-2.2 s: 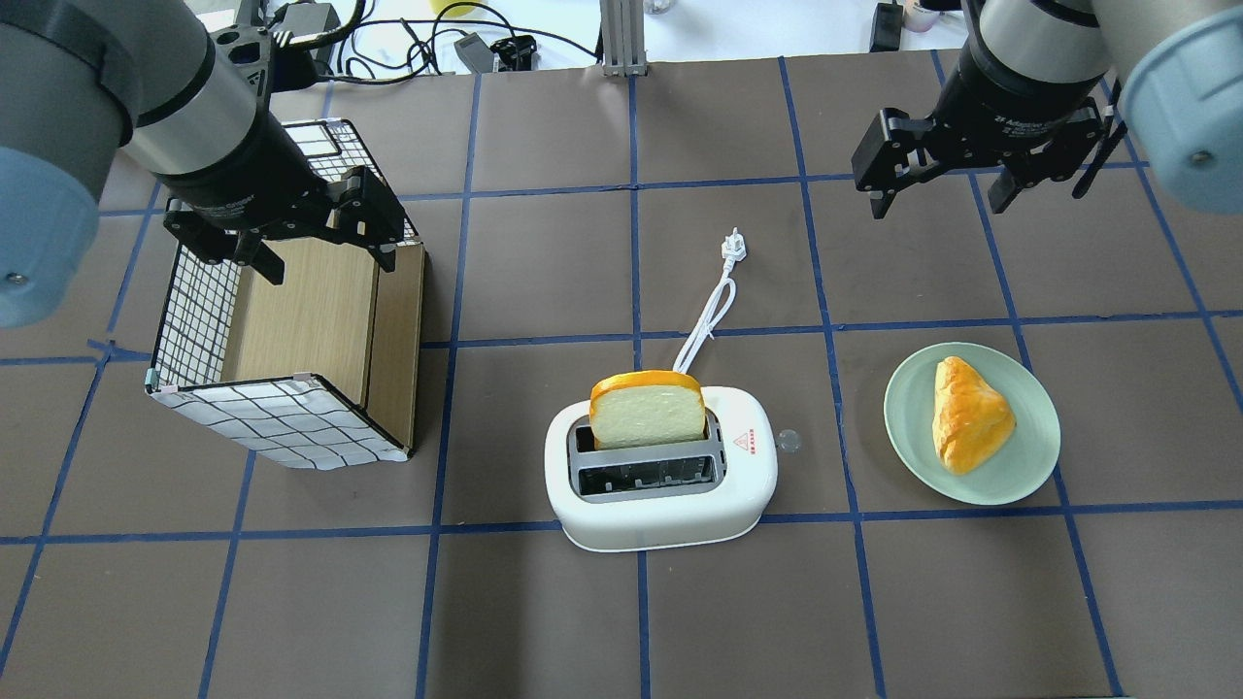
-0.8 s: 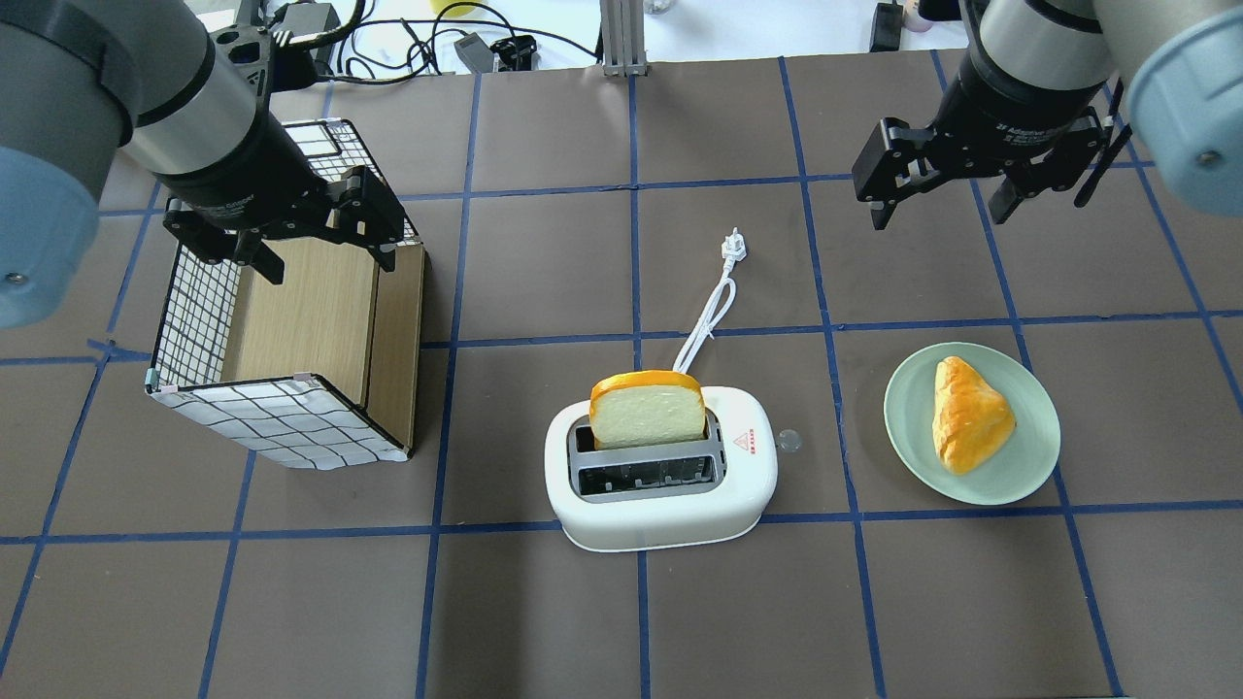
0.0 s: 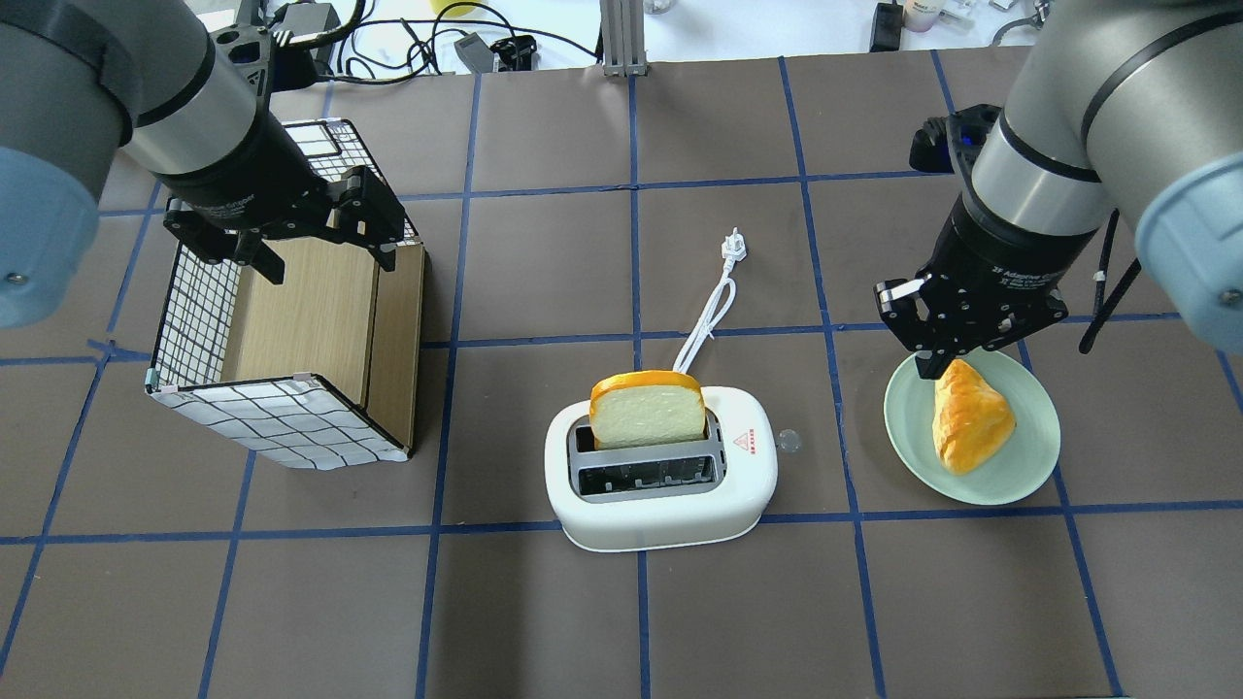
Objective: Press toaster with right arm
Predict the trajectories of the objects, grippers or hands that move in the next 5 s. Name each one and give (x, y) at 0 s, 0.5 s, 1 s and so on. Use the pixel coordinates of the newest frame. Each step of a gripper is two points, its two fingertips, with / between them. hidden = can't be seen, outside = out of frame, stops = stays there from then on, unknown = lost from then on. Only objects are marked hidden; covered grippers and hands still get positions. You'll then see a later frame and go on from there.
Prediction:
robot's right gripper: (917, 370)/(936, 370) (883, 397)/(884, 397) (846, 407)/(846, 407) (812, 420)/(812, 420) (805, 434)/(805, 434) (796, 435)/(796, 435) (794, 440)/(794, 440) (793, 444)/(793, 444) (790, 456)/(790, 456) stops

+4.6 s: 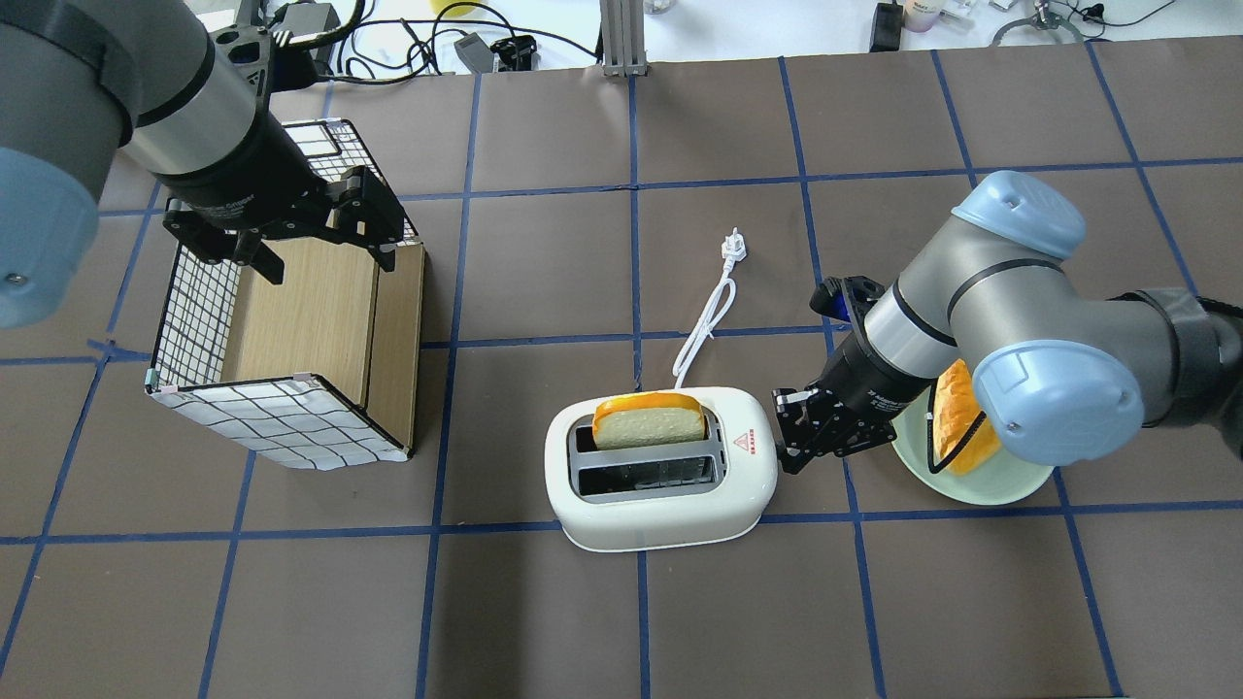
grey toaster lever: (783, 462) hidden hidden hidden (787, 441) (787, 436) stops
robot's right gripper: (787, 465)/(788, 465) (785, 461)/(786, 461) (783, 456)/(784, 456) (782, 460)/(783, 460) (792, 445)/(792, 445) (825, 409)/(826, 409) (864, 347)/(883, 349) (865, 255)/(953, 253) (884, 226)/(988, 213) (890, 228)/(999, 206) (875, 226)/(978, 205)

